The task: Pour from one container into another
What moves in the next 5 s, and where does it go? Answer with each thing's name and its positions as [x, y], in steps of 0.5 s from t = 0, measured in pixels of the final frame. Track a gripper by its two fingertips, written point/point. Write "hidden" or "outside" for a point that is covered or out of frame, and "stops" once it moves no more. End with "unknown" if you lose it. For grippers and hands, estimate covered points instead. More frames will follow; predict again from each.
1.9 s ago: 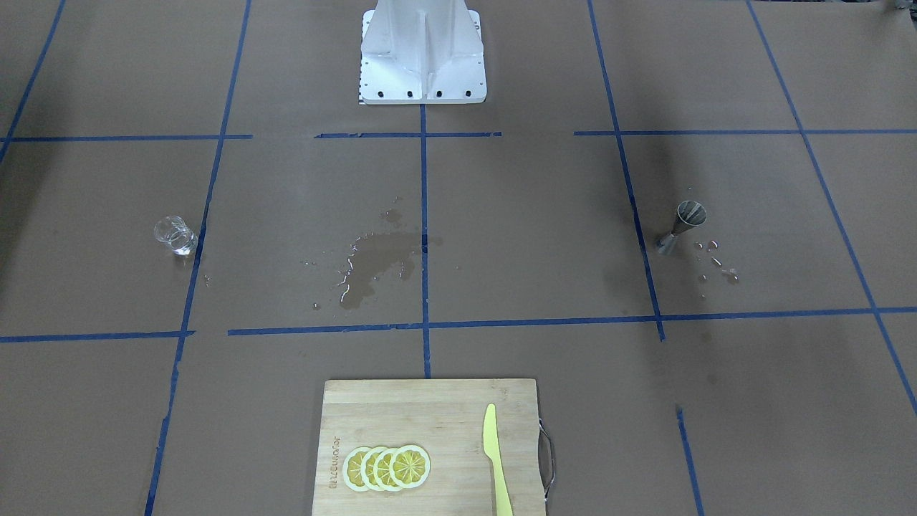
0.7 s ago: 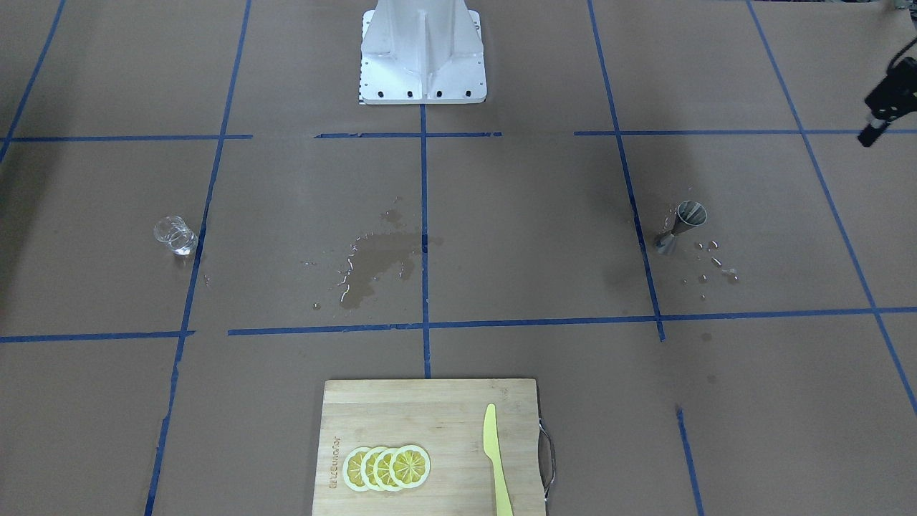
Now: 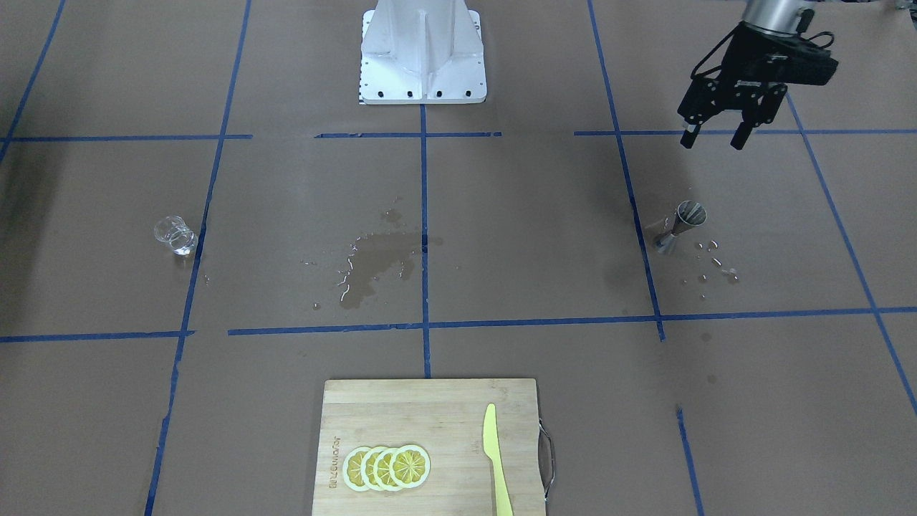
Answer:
robot's left gripper: [734, 149]/[687, 148] [705, 161]/[660, 165] [704, 187]/[660, 195] [684, 218]/[642, 226] [693, 222]/[651, 231] [697, 226]/[657, 235] [695, 229]/[660, 237] [696, 231]/[660, 239] [692, 236]/[661, 243] [689, 240]/[667, 245] [685, 241]/[670, 245]
robot's right gripper: outside outside outside [53, 136]/outside [100, 124]/[44, 119] [125, 115]/[69, 109] [139, 112]/[82, 104] [140, 105]/[84, 100] [146, 107]/[91, 103] [147, 119]/[91, 114] [152, 142]/[97, 140]

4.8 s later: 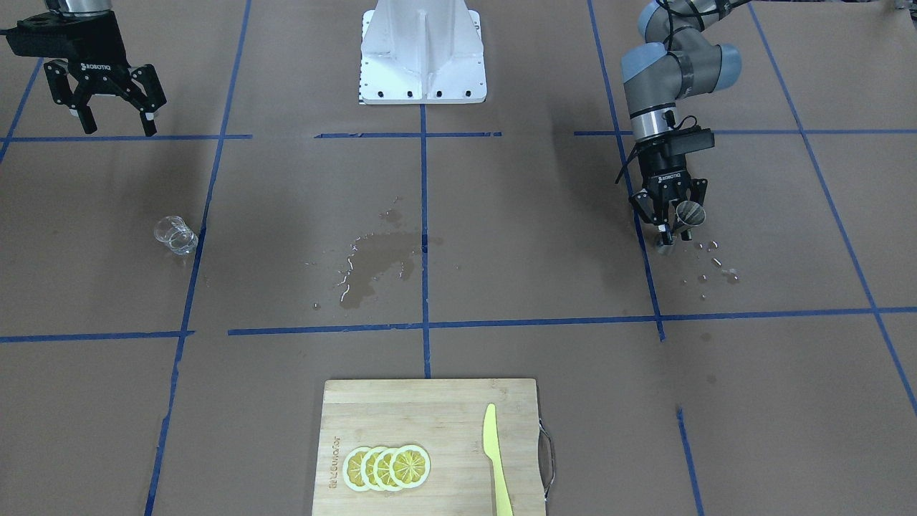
steel jigger: [682, 225] [683, 221] [674, 218] [664, 214] [653, 211] [647, 214] stops
robot's left gripper: [688, 240]/[668, 245] [684, 240]/[673, 242] [689, 232]/[677, 234] [676, 227]/[664, 227] [654, 230]/[641, 229] [638, 240]/[625, 240] stops
robot's right gripper: [151, 135]/[95, 132] [151, 151]/[97, 150] [153, 168]/[100, 169] [178, 187]/[125, 193] [203, 200]/[151, 206] [202, 218]/[148, 222] [202, 235]/[147, 238] [208, 250]/[153, 251] [205, 250]/[151, 252] [197, 244]/[144, 246] [201, 239]/[150, 242]

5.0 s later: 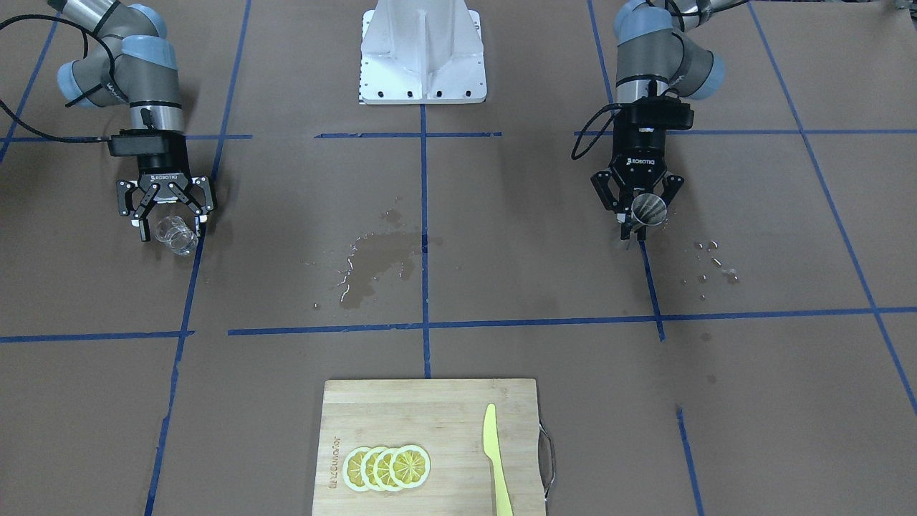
clear glass measuring cup: [175, 235] [178, 233] [181, 232] [187, 225] [189, 220] [183, 225] [223, 212] [264, 200] [287, 200] [304, 203] [319, 205]
steel jigger: [642, 218] [642, 218] [642, 218] [613, 217] [542, 208] [452, 188] [428, 197] [403, 206] [392, 209] [384, 210] [378, 210]
robot's left gripper: [640, 241]/[627, 240] [640, 241]/[627, 240] [640, 241]/[627, 240] [633, 240]/[620, 239] [520, 229]/[507, 226] [445, 210]/[434, 203] [421, 220]/[413, 211] [403, 230]/[395, 220] [390, 232]/[382, 223] [381, 234]/[374, 224] [379, 232]/[371, 222]
robot's right gripper: [200, 239]/[150, 242] [202, 239]/[158, 242] [197, 242]/[169, 244] [210, 228]/[181, 232] [213, 226]/[183, 231] [206, 233]/[173, 241] [227, 221]/[193, 232] [280, 207]/[245, 217] [307, 205]/[275, 215] [320, 206]/[291, 216] [323, 212]/[298, 221]

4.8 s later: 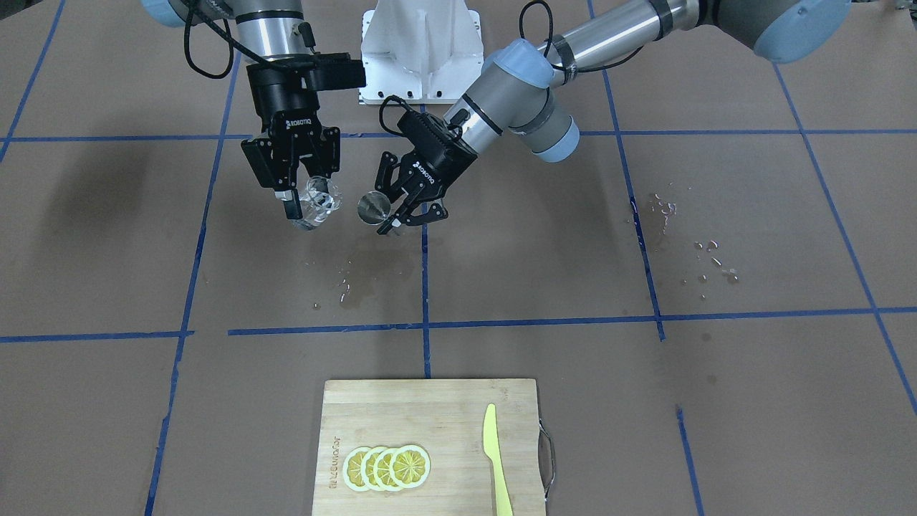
clear glass measuring cup: [317, 205] [323, 206] [329, 207] [335, 208] [336, 207] [336, 207] [336, 206] [337, 205] [346, 201] [346, 200] [335, 200]
robot's right gripper: [323, 211]/[297, 220] [329, 210]/[305, 219] [334, 212]/[313, 220] [337, 216]/[318, 223] [340, 216]/[325, 222] [339, 215]/[329, 219] [332, 217]/[324, 219] [338, 213]/[332, 213] [345, 211]/[339, 212] [352, 210]/[338, 211] [352, 212]/[328, 213]

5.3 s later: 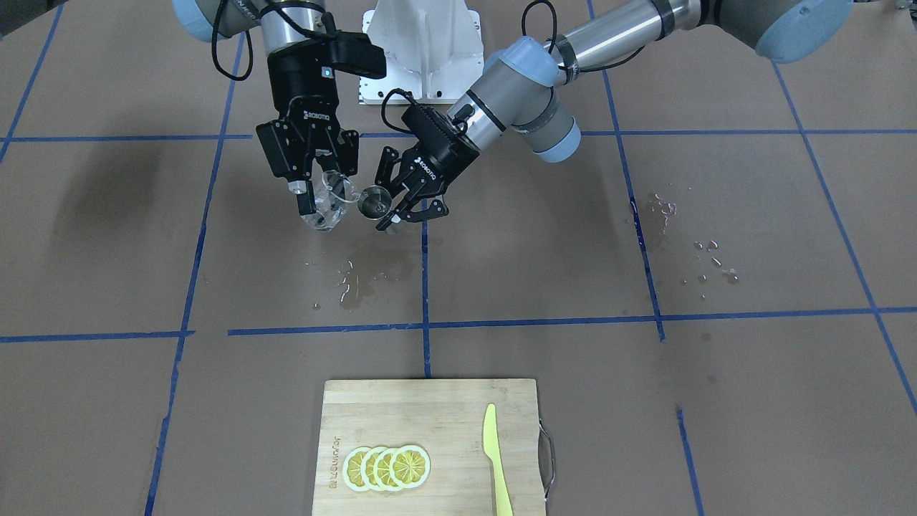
clear glass measuring cup: [330, 201] [275, 207] [221, 214] [185, 221] [158, 226] [145, 228] [132, 230] [125, 230] [132, 229] [137, 228] [142, 227]
steel jigger: [378, 206] [426, 222] [478, 237] [586, 240] [654, 239] [664, 231] [673, 223] [677, 217] stops
robot's left gripper: [378, 228]/[370, 218] [407, 241]/[398, 232] [475, 261]/[464, 254] [590, 278]/[577, 275] [674, 259]/[662, 258] [700, 248]/[690, 247] [690, 240]/[679, 240] [674, 236]/[663, 236] [675, 235]/[660, 235] [678, 231]/[649, 231] [696, 212]/[647, 208]
robot's right gripper: [339, 215]/[311, 217] [292, 215]/[255, 220] [243, 225]/[206, 229] [193, 235]/[157, 237] [179, 237]/[142, 239] [159, 235]/[125, 238] [148, 239]/[116, 241] [145, 241]/[114, 242] [151, 239]/[120, 241] [161, 236]/[130, 237] [166, 234]/[135, 236]

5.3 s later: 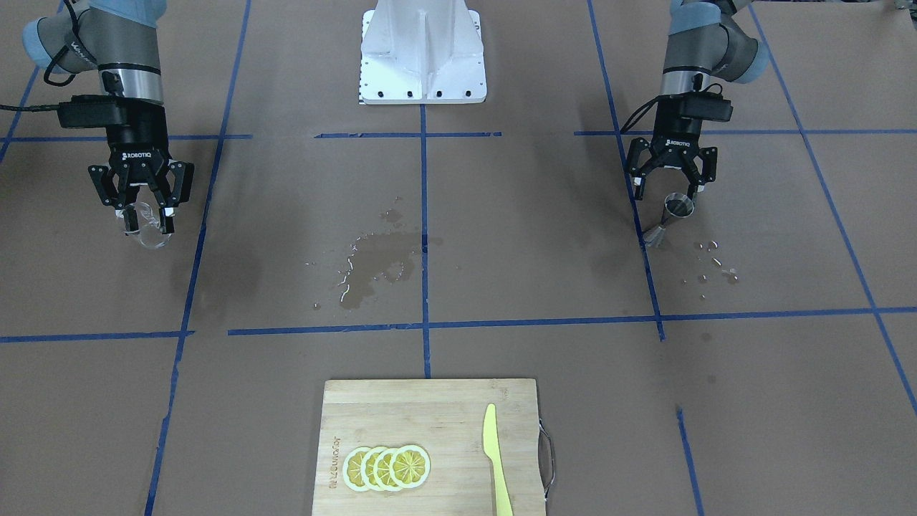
clear glass measuring cup: [145, 226] [159, 224] [172, 221] stops
robot's left gripper: [688, 207]/[640, 201] [691, 177]/[644, 166] [685, 143]/[639, 129] [682, 136]/[636, 122] [684, 133]/[638, 117] [687, 133]/[640, 116] [687, 133]/[640, 116] [684, 132]/[638, 115] [679, 118]/[634, 98] [684, 104]/[638, 83] [718, 112]/[665, 91]
robot's right gripper: [166, 235]/[135, 236] [176, 235]/[146, 236] [190, 232]/[162, 232] [197, 229]/[170, 230] [203, 226]/[161, 226] [208, 223]/[159, 223] [208, 222]/[159, 223] [197, 220]/[147, 220] [221, 187]/[173, 193] [226, 144]/[178, 155] [202, 126]/[149, 135]

